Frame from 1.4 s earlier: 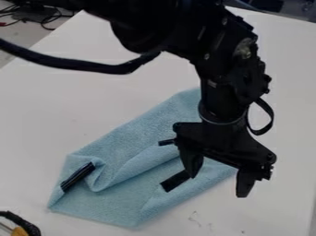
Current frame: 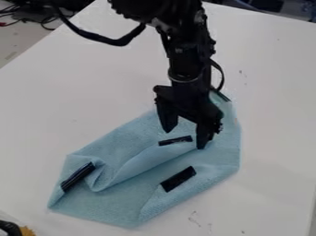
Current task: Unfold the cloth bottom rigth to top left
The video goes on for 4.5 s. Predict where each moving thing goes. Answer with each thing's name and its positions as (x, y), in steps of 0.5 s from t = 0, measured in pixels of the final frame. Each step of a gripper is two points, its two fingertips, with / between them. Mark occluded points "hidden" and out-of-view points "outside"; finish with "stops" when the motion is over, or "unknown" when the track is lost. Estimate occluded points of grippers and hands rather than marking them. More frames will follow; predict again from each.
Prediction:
light blue cloth: (152, 163) (152, 163) (152, 163) (152, 163) (149, 165) (152, 155) (155, 134) (151, 132) (148, 131) (144, 129)
black robot gripper: (168, 131)/(200, 148) (169, 131)/(200, 148) (171, 132)/(198, 147) (176, 135)/(193, 146) (178, 137)/(185, 143) (171, 85)/(177, 89) (137, 55)/(141, 59) (129, 46)/(136, 55) (121, 38)/(132, 51) (113, 30)/(127, 46)

